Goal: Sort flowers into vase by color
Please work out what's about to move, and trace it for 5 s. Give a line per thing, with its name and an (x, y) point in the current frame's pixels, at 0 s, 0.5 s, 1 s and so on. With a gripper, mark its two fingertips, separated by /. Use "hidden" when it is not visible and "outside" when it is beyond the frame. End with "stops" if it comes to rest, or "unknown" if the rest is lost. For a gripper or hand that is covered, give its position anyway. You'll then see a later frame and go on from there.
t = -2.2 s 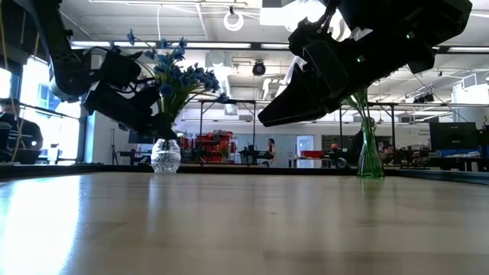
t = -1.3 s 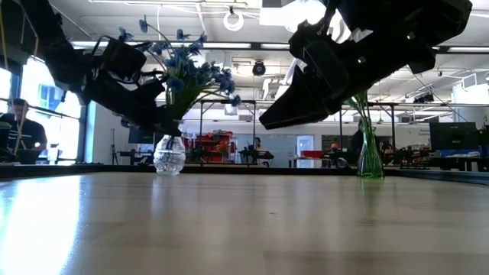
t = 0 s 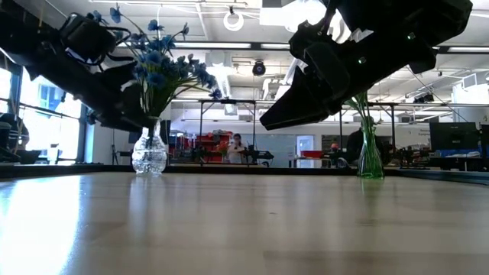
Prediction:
robot's left gripper: (141, 131)/(153, 128) (123, 99)/(132, 90) (111, 32)/(102, 12) (141, 18)/(140, 18) (134, 33)/(134, 33) (107, 23)/(107, 23) (112, 45)/(112, 45) (112, 46)/(112, 46) (115, 48)/(115, 48) (114, 54)/(114, 54) (115, 55)/(115, 55)
robot's right gripper: (263, 122)/(267, 127) (262, 122)/(267, 127) (262, 122)/(267, 127) (291, 119)/(292, 123) (338, 63)/(332, 77) (355, 49)/(347, 66) (374, 32)/(363, 49) (395, 45)/(382, 59) (376, 69)/(373, 74) (374, 79)/(374, 80) (374, 93)/(374, 93)

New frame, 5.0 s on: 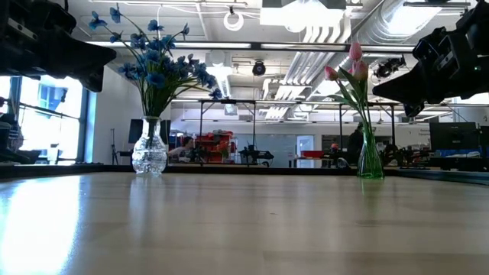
robot's left gripper: (115, 55)/(115, 55) (115, 55)/(115, 55) (112, 48)/(112, 48) (109, 47)/(109, 47) (109, 47)/(109, 47) (110, 48)/(110, 48) (110, 48)/(110, 48) (110, 48)/(110, 48) (115, 54)/(115, 54) stops
robot's right gripper: (374, 93)/(374, 93) (374, 93)/(374, 93) (383, 65)/(382, 65) (390, 62)/(390, 63) stops

